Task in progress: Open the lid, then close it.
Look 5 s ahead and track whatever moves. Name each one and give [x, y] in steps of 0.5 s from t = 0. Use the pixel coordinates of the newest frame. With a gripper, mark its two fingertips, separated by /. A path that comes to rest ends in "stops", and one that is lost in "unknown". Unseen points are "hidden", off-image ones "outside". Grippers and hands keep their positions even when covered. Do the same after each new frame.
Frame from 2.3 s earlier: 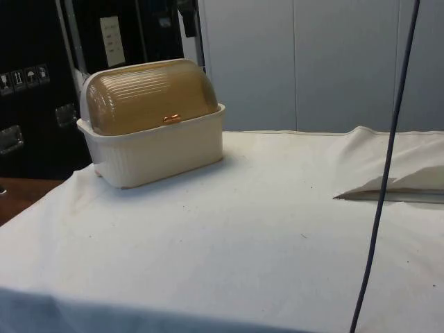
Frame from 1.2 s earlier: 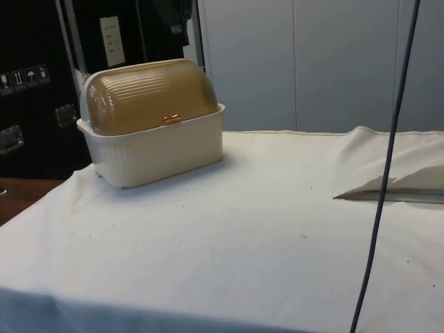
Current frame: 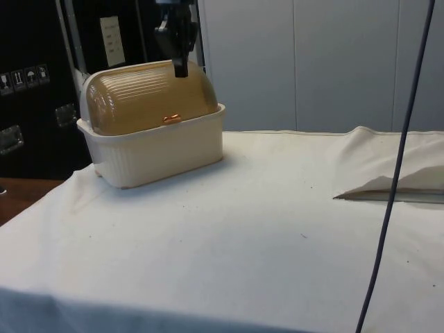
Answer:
black robot gripper: [180, 75]/[182, 76] [189, 94]/[191, 96] [189, 111]/[191, 112] [185, 121]/[188, 123] [183, 130]/[186, 131] [185, 130]/[187, 131] [186, 130]/[189, 132] [182, 137]/[186, 138] [182, 137]/[186, 139] [180, 132]/[183, 133] [180, 129]/[183, 131]

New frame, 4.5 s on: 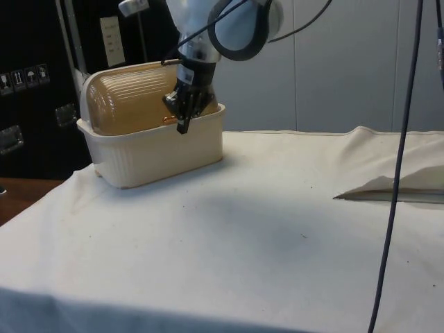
transparent ribbed lid with copper handle: [151, 97] [151, 97] [151, 97] [151, 97] [151, 97] [150, 95] [148, 92] [147, 88] [148, 84] stops
black robot gripper: [180, 132]/[183, 133] [180, 129]/[183, 131] [181, 129]/[184, 131] [179, 127]/[182, 129] [176, 125]/[180, 127] [172, 119]/[176, 121] [167, 111]/[170, 113] [163, 100]/[165, 102] [158, 88]/[161, 90] [154, 79]/[156, 81] [150, 74]/[153, 76]

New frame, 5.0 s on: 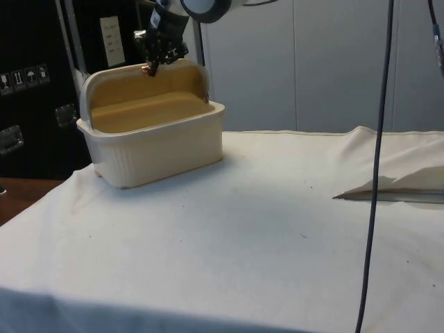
black robot gripper: [150, 74]/[153, 76] [146, 69]/[148, 70] [144, 61]/[146, 62] [143, 53]/[146, 55] [144, 52]/[147, 53] [145, 48]/[148, 49] [145, 48]/[148, 50] [144, 55]/[147, 56] [144, 61]/[147, 63] [144, 66]/[147, 67] [144, 67]/[147, 67]

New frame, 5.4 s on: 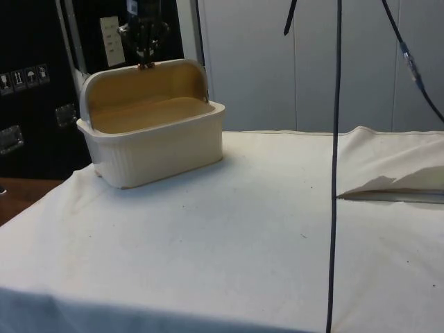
transparent ribbed lid with copper handle: [144, 85] [145, 84] [146, 83] [147, 83] [149, 89] [151, 97] stops
black robot gripper: [144, 67]/[148, 67] [145, 65]/[148, 65] [146, 70]/[150, 70] [151, 77]/[154, 77] [156, 87]/[160, 87] [161, 96]/[165, 96] [163, 99]/[167, 99] [160, 102]/[164, 102] [157, 105]/[161, 105] stops

